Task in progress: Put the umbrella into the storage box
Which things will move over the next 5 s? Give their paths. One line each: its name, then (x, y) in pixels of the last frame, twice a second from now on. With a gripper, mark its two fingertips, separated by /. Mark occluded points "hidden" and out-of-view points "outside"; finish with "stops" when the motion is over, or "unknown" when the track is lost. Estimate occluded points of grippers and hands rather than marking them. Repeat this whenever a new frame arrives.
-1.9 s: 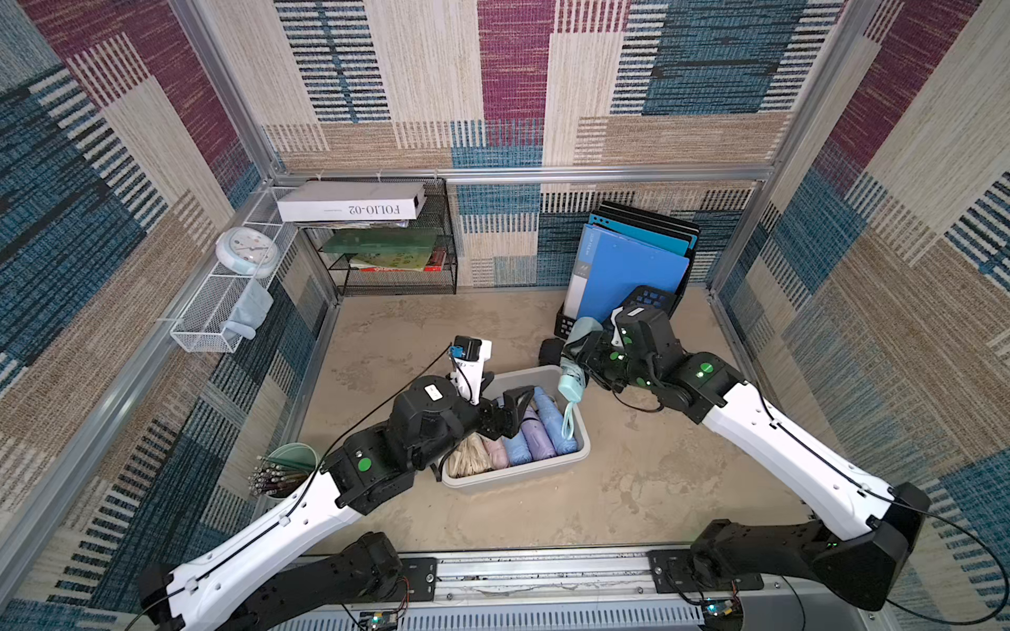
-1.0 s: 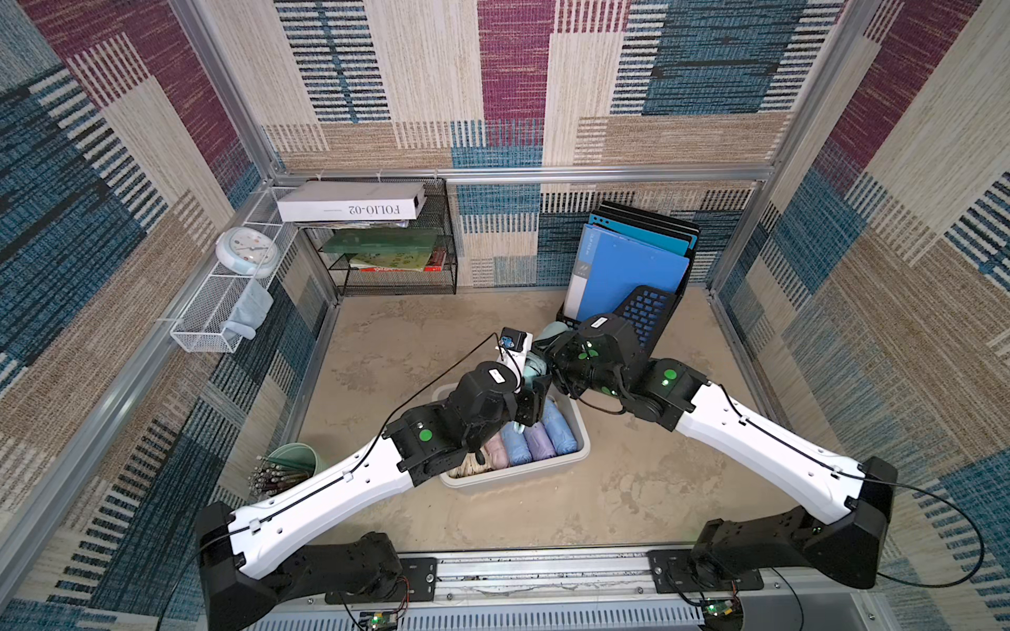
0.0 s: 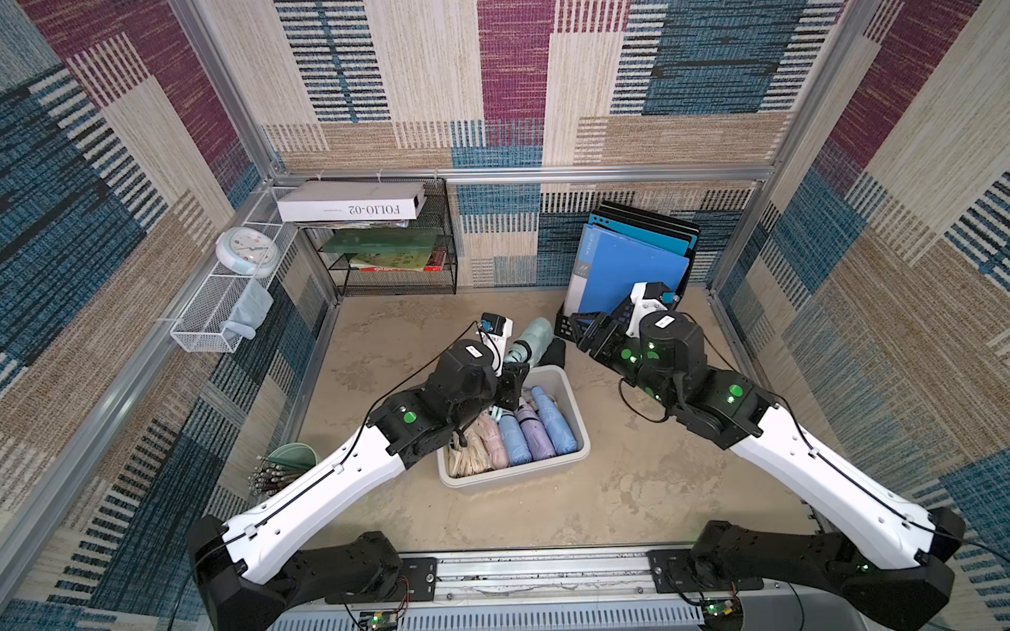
mint green folded umbrella: (529, 349) (539, 378) (546, 408) (539, 425) (543, 444) (545, 432) (524, 424) (502, 421) (497, 426) stops
robot's left gripper: (514, 363)/(528, 367) (523, 384)/(532, 394) (531, 408)/(535, 423) (530, 421)/(533, 437) (525, 392)/(536, 446) (457, 399)/(494, 428) (426, 445)/(458, 434) (437, 460)/(454, 451) (454, 460)/(465, 454) (451, 458)/(466, 448) (447, 440)/(461, 434)
robot's right gripper: (572, 317)/(597, 332) (564, 393)/(578, 355) (556, 428)/(554, 392) (549, 440)/(546, 428) (555, 463)/(552, 449) (547, 458)/(550, 449) (514, 417)/(521, 416) (487, 428)/(496, 429) (487, 436)/(496, 436) (499, 427)/(512, 426) (492, 410)/(511, 408)

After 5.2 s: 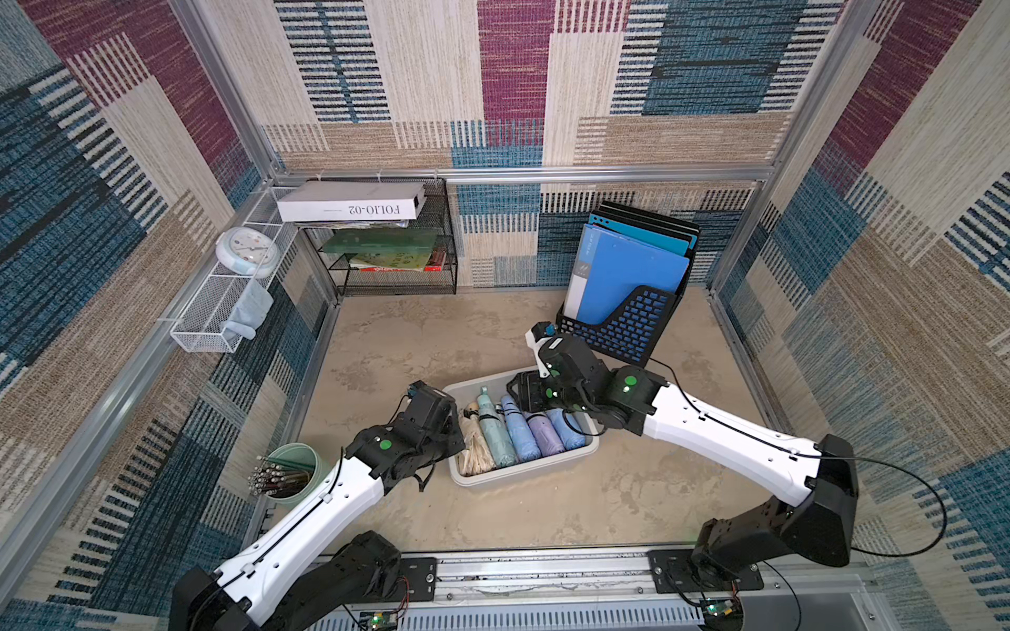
mint green folded umbrella: (494, 429) (469, 437) (462, 442) (462, 441) (462, 438) (466, 432) (469, 425) (480, 418) (511, 412) stops
black folded umbrella: (551, 366) (551, 366) (551, 366) (549, 366) (548, 363) (561, 372) (577, 383) (602, 388) (627, 377) (605, 372) (563, 379)
white storage box: (519, 424) (492, 432) (486, 435) (486, 435) (486, 431) (489, 426) (493, 420) (504, 414) (535, 410) stops
beige folded umbrella: (472, 440) (447, 450) (440, 453) (440, 452) (440, 449) (444, 443) (449, 437) (458, 430) (488, 421) stops
blue folded umbrella: (519, 429) (494, 435) (488, 440) (488, 439) (488, 435) (491, 429) (495, 423) (505, 417) (535, 415) stops
lilac folded umbrella: (541, 424) (514, 431) (508, 434) (508, 433) (508, 428) (511, 423) (515, 417) (526, 412) (557, 413) stops
blue folded umbrella: (563, 416) (537, 423) (530, 426) (530, 425) (529, 421) (532, 415) (536, 410) (546, 406) (579, 410) stops
robot's left gripper: (449, 438)/(456, 435) (422, 449)/(428, 446) (415, 454)/(421, 451) (416, 454)/(422, 451) (417, 450)/(423, 447) (418, 448)/(423, 445) (424, 438)/(430, 435) (438, 426)/(444, 424) (469, 414)/(476, 412) (459, 359)/(493, 351) (504, 366)/(529, 358)
robot's right gripper: (509, 386)/(531, 382) (557, 365)/(585, 363) (542, 371)/(573, 373) (535, 361)/(564, 366) (542, 356)/(561, 358) (552, 369)/(566, 370) (568, 386)/(584, 386) (591, 381)/(607, 383) (611, 368)/(629, 366) (586, 369)/(598, 357) (543, 387)/(548, 369)

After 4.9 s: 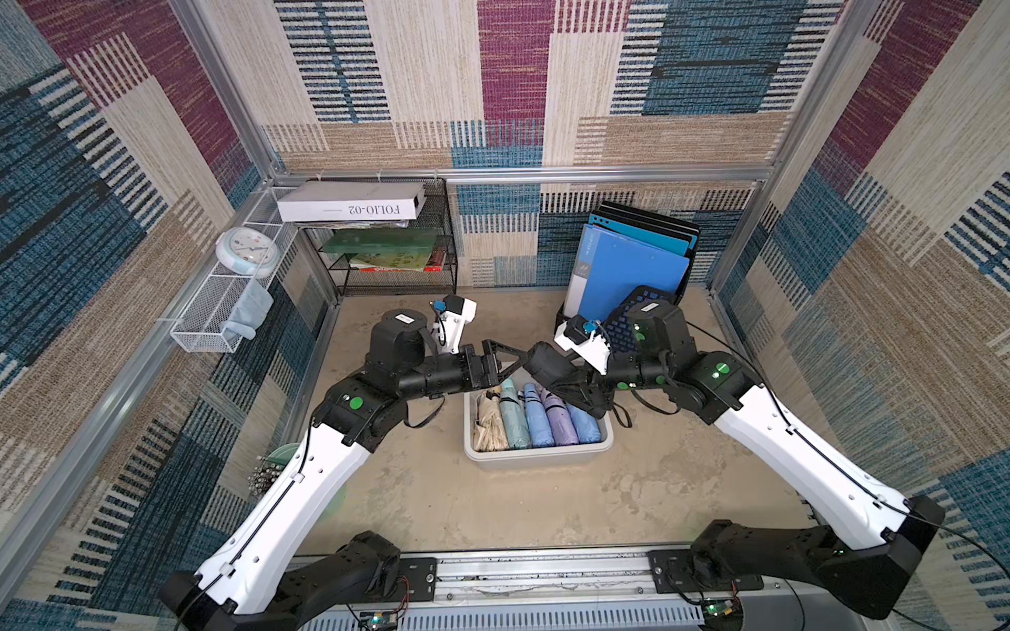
black folded umbrella: (567, 379) (543, 382) (541, 367) (522, 308) (528, 296) (534, 294) (540, 302) (538, 339) (513, 381) (495, 402) (494, 412)
robot's left gripper: (501, 365)/(527, 358) (515, 372)/(528, 367) (517, 360)/(525, 357) (493, 307)/(499, 300) (506, 299)/(510, 292) (505, 300)/(508, 294) (498, 314)/(504, 301) (450, 383)/(471, 361) (426, 418)/(459, 395) (422, 432)/(455, 410) (424, 434)/(457, 412)
robot's right gripper: (548, 385)/(554, 368) (523, 393)/(525, 375) (529, 386)/(540, 353) (551, 335)/(567, 343) (553, 288)/(550, 304) (548, 277)/(544, 291) (548, 284)/(547, 288) (558, 312)/(563, 315) (505, 366)/(512, 366) (485, 391)/(491, 391) (482, 400)/(499, 399)

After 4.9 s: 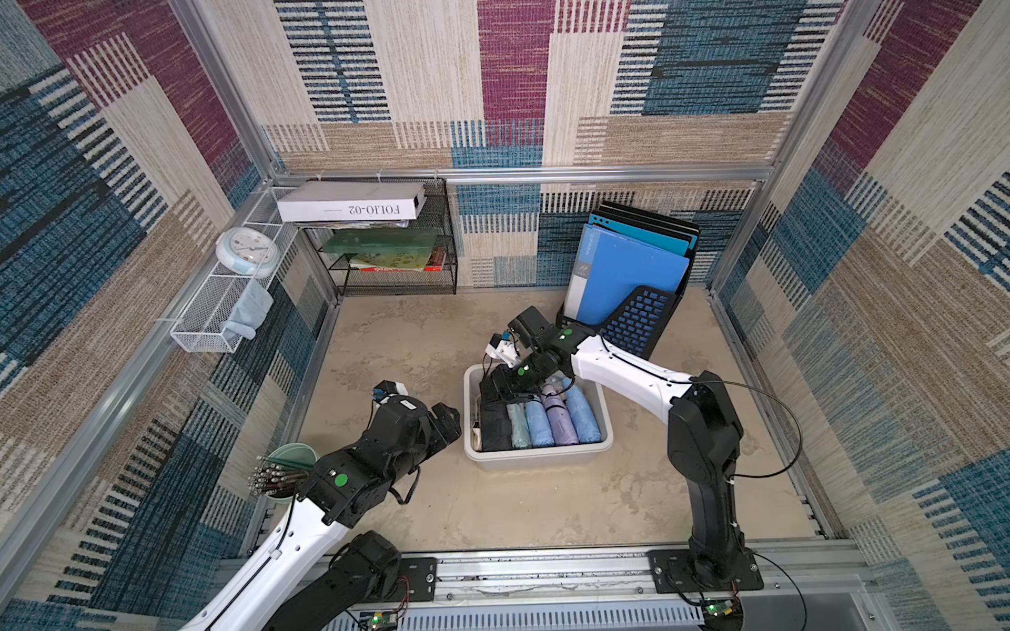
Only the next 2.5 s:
robot's left gripper: (424, 435)/(457, 413) (412, 424)/(446, 402) (391, 403)/(432, 396) (382, 395)/(420, 393) (398, 388)/(433, 390) (396, 387)/(431, 390)
robot's right gripper: (481, 403)/(495, 403) (511, 379)/(537, 373) (641, 362)/(686, 365) (663, 384)/(704, 390) (656, 377)/(696, 378) (655, 370)/(695, 371)

